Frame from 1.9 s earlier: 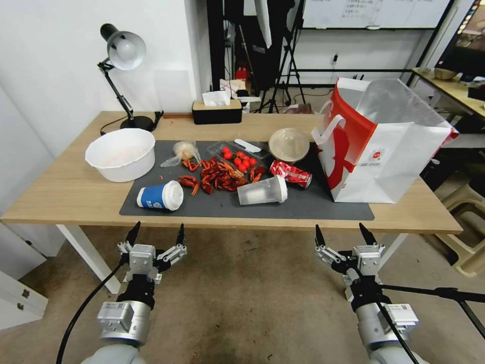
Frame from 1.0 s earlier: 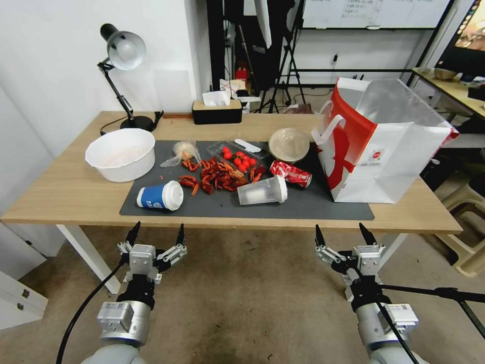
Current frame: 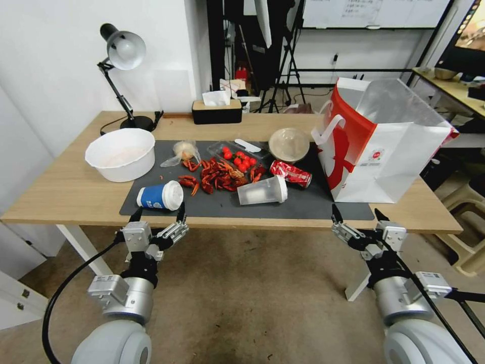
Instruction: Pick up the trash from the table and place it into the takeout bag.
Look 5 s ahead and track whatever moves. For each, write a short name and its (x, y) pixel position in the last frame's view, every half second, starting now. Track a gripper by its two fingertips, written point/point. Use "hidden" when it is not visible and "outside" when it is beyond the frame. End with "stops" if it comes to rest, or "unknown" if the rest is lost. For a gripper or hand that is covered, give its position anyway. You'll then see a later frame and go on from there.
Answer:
clear plastic cup with white lid: (263, 191) (263, 191) (263, 191) (263, 191) (263, 191) (263, 190) (264, 189) (265, 188) (267, 187) (311, 144) (356, 101)
robot's left gripper: (144, 208)/(183, 204) (142, 209)/(182, 205) (140, 212)/(179, 207) (139, 215)/(178, 211) (139, 217)/(178, 212) (140, 217)/(178, 212) stops
robot's right gripper: (374, 209)/(334, 205) (340, 199)/(307, 191) (284, 184)/(258, 171) (261, 187)/(238, 165) (275, 200)/(252, 177) (279, 200)/(257, 176) (284, 197)/(262, 175) (279, 194)/(266, 180) (276, 190)/(270, 184) (267, 165)/(267, 165) (311, 95)/(311, 95)

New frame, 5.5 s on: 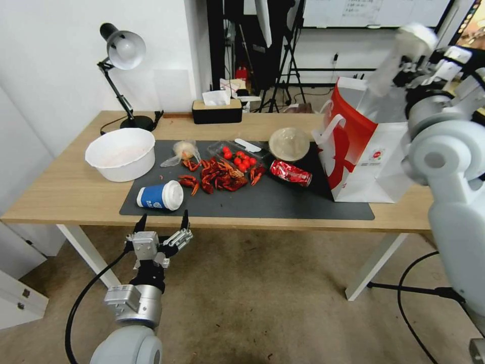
clear plastic cup with white lid: (400, 58) (386, 79) (375, 96) hidden hidden hidden hidden hidden hidden hidden hidden
robot's right gripper: (396, 59)/(396, 59) (393, 88)/(393, 88) (380, 101)/(374, 97) (397, 90)/(374, 74) (409, 81)/(365, 77) (387, 138)/(338, 142) (366, 214)/(324, 215) (361, 227)/(320, 226) (350, 199)/(312, 199) (338, 175)/(304, 180) (317, 161)/(288, 172)

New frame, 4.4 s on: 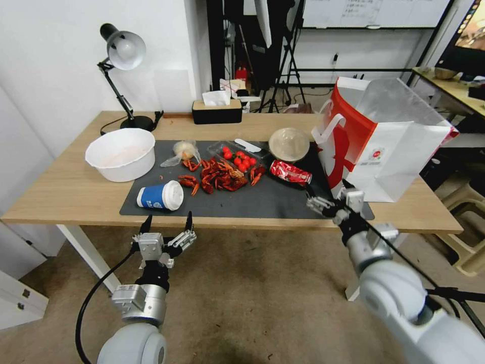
red soda can: (291, 174) (291, 174) (291, 174) (291, 173) (291, 172) (290, 171) (284, 148) (309, 86) (354, 63) (372, 85) hidden
robot's right gripper: (342, 181)/(307, 184) (319, 163)/(290, 173) (312, 162)/(284, 174) (306, 171)/(281, 182) (300, 175)/(285, 182) (299, 176)/(287, 181) (288, 172)/(275, 177) (322, 94)/(306, 95) (368, 75)/(351, 73) (385, 102)/(367, 100) (406, 86)/(369, 79)

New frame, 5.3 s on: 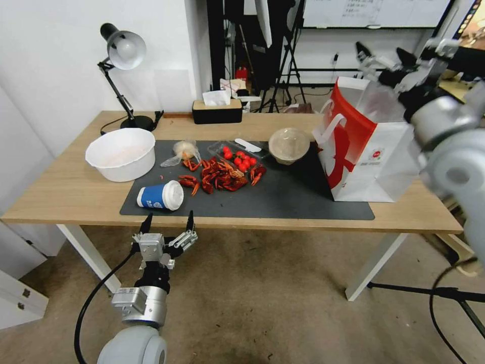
robot's right gripper: (397, 49)/(359, 43) (356, 87)/(312, 100) (357, 157)/(312, 165) (352, 202)/(312, 206) (346, 218)/(307, 221) (347, 207)/(309, 207) (329, 182)/(299, 173) (307, 167)/(283, 153) (297, 162)/(277, 148) (295, 162)/(283, 153) (292, 159)/(292, 159)

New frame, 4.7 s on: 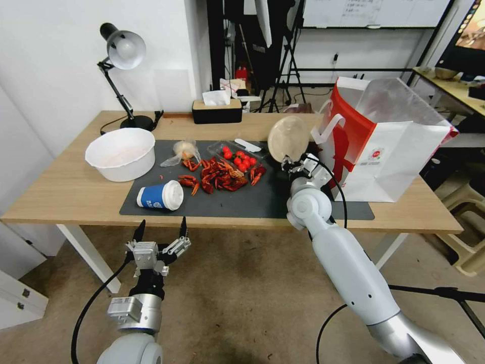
beige paper bowl: (289, 140) (293, 136) (290, 121) (304, 77) (367, 44) (404, 59) hidden hidden hidden hidden hidden
robot's left gripper: (147, 221)/(185, 218) (148, 220)/(186, 218) (149, 220)/(187, 218) (150, 220)/(188, 218) (153, 220)/(191, 218) (157, 220)/(195, 218) (157, 220)/(195, 218) (155, 220)/(193, 218) (154, 220)/(192, 219) (152, 221)/(190, 220) (149, 222)/(187, 220)
robot's right gripper: (294, 161)/(287, 156) (294, 156)/(294, 156) (293, 142)/(293, 142) (297, 106)/(297, 106) (382, 67)/(382, 67) (411, 99)/(410, 99) (424, 99)/(400, 100) (396, 81)/(357, 78) (355, 123)/(314, 129) (358, 171)/(317, 175) (358, 222)/(320, 221)

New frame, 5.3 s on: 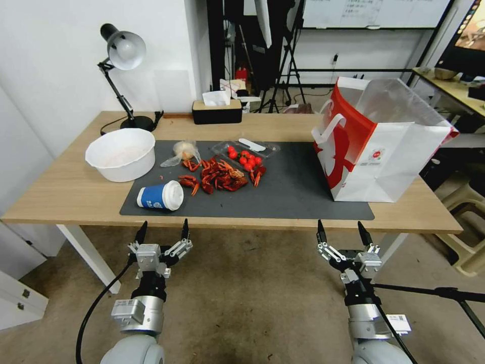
blue paper cup with white lid: (161, 196) (161, 196) (161, 196) (161, 196) (161, 196) (161, 196) (163, 195) (168, 190) (182, 167) (229, 130) (286, 89)
robot's left gripper: (149, 222)/(187, 220) (151, 212)/(189, 213) (151, 196)/(184, 215) (130, 181)/(146, 211) (139, 176)/(150, 207) (152, 177)/(161, 207) (160, 186)/(165, 208) (166, 191)/(167, 197) (178, 177)/(178, 177) (216, 135)/(216, 135) (265, 96)/(265, 97)
robot's right gripper: (357, 222)/(319, 221) (355, 218)/(318, 217) (353, 214)/(315, 214) (348, 209)/(311, 209) (346, 207)/(309, 207) (350, 206)/(312, 206) (352, 206)/(314, 205) (353, 205)/(315, 204) (352, 204)/(314, 203) (354, 204)/(316, 202) (356, 203)/(318, 202)

